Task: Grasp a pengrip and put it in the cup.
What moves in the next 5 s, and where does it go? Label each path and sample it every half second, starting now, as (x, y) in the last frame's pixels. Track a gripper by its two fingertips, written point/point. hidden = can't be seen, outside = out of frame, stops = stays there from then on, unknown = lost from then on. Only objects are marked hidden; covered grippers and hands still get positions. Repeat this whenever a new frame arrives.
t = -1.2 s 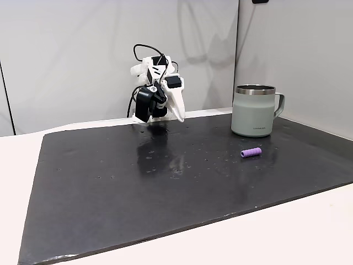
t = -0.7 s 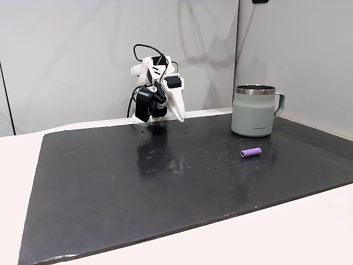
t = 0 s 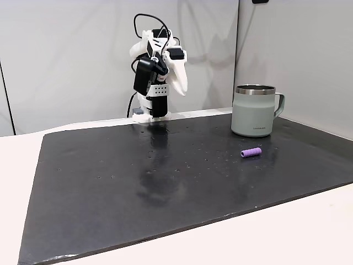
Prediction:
purple pen grip: (251, 152) (251, 152) (251, 152) (251, 152) (251, 152) (251, 152) (251, 152) (248, 151) (246, 149) (242, 105) (245, 84)
white robot gripper: (186, 91)/(184, 96) (207, 63)/(199, 76) (226, 81)/(215, 90) (246, 112)/(232, 113) (255, 132)/(241, 131) (256, 150)/(242, 147) (258, 156)/(245, 152) (253, 153)/(245, 150) (249, 150)/(244, 148) (245, 105)/(241, 104) (247, 84)/(243, 83)

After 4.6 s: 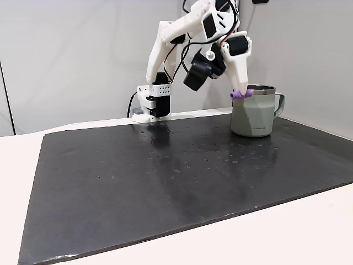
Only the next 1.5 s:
purple pen grip: (241, 94) (245, 82) (250, 69) (254, 57)
white robot gripper: (244, 94)/(240, 93) (248, 81)/(244, 81) (252, 68)/(247, 69) (256, 55)/(251, 56)

